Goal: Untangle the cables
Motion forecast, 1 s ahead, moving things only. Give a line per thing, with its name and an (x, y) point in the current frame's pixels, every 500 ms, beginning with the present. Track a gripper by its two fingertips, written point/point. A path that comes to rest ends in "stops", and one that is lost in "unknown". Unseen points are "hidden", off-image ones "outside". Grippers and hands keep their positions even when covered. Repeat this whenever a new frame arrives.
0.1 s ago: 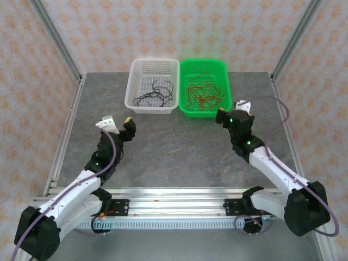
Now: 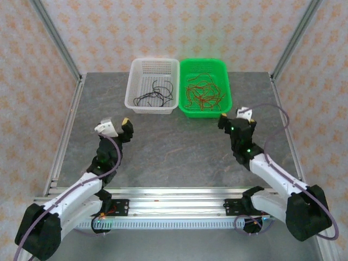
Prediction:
robot's left gripper: (109, 123)/(125, 119) (85, 131)/(104, 121) (91, 134)/(110, 127)
robot's right gripper: (226, 115)/(246, 119) (238, 128)/(256, 134) (233, 124)/(252, 127)

